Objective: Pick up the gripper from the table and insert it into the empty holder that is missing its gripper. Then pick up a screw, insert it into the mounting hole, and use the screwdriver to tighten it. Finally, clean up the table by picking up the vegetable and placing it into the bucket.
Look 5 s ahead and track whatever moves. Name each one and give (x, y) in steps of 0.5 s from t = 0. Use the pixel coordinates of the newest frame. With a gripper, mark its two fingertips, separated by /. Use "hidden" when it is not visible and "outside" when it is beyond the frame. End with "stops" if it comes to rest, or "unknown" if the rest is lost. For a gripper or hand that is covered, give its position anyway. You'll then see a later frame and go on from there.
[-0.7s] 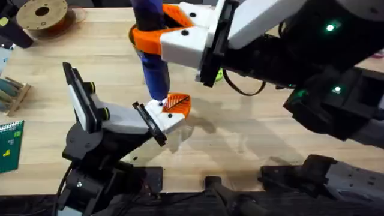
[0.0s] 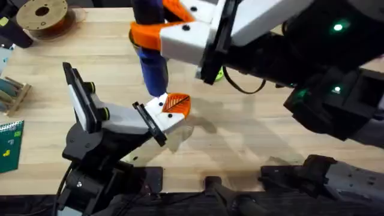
blue electric screwdriver: (152, 40) (152, 38) (163, 29) hidden hidden hidden hidden (263, 69) stops
left gripper: (188, 95)/(190, 97) (188, 95)/(190, 97) (188, 95)/(190, 97) (188, 95)/(190, 97) (188, 95)/(190, 97) (188, 95)/(190, 97) (181, 89)/(191, 97) (168, 78)/(192, 97) (157, 82)/(186, 100) (152, 97)/(179, 108) (155, 102)/(180, 111)
right gripper: (131, 28)/(149, 4) (131, 26)/(149, 2) (144, 20)/(162, 0) (216, 41)/(225, 23) (248, 64)/(252, 50) (252, 78)/(257, 57) (251, 62)/(257, 42) (251, 30)/(255, 21) (251, 16)/(255, 12) stops

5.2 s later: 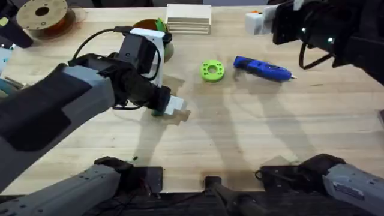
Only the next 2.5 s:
green toy vegetable: (161, 103) (161, 103) (164, 103) (169, 70) (159, 49) (150, 32)
left gripper: (156, 100)/(181, 109) (156, 101)/(180, 109) (161, 101)/(169, 104) (166, 67)/(174, 71) (154, 45)/(163, 48) (145, 28)/(154, 31)

